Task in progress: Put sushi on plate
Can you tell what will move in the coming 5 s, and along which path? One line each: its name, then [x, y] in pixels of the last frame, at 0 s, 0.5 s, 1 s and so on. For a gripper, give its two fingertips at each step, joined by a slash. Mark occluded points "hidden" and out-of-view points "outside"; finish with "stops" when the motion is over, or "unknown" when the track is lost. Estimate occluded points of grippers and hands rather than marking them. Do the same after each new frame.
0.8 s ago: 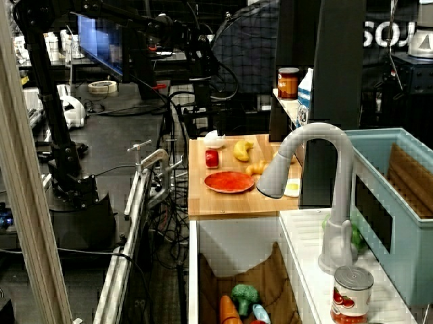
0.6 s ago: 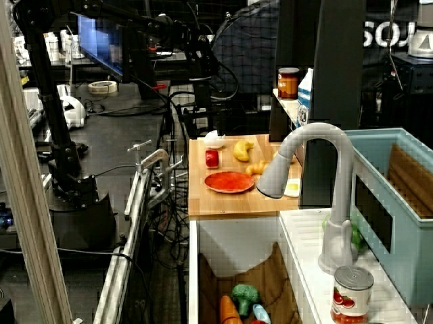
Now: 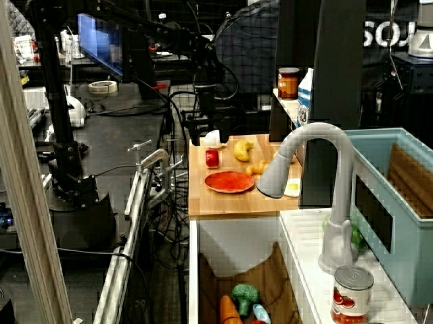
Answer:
black robot gripper: [196, 145]/[224, 142] [204, 146]/[231, 143] [211, 147]/[237, 144] [211, 144]/[237, 141] [207, 142]/[232, 139] [201, 144]/[226, 141] [200, 148]/[225, 146] [201, 152]/[225, 149] [201, 157]/[225, 153] [198, 160]/[222, 157] [196, 166]/[219, 163]

